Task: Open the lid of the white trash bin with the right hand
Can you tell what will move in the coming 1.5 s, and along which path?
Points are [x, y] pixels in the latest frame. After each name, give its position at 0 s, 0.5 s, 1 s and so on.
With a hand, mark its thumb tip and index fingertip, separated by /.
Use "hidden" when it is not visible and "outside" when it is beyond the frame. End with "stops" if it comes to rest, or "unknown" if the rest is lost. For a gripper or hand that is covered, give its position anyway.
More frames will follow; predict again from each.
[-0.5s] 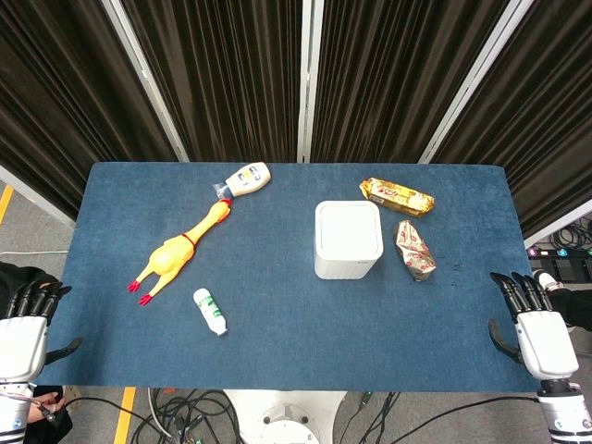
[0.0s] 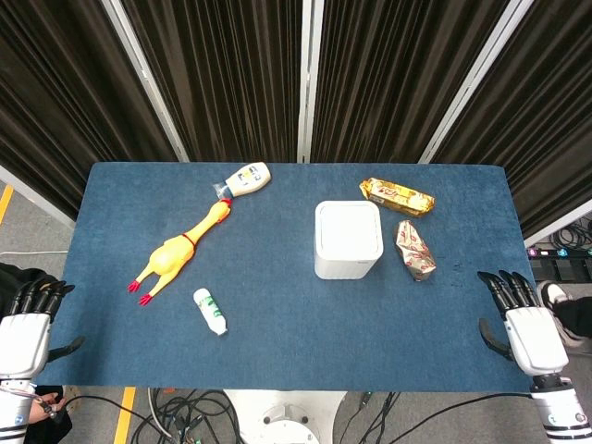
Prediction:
left hand: [83, 338]/[74, 286] [77, 343]/[67, 291] stops
right hand: [482, 320]/[478, 273] [410, 293]/[388, 250] [356, 277]/[336, 244] [393, 270]/[381, 222]

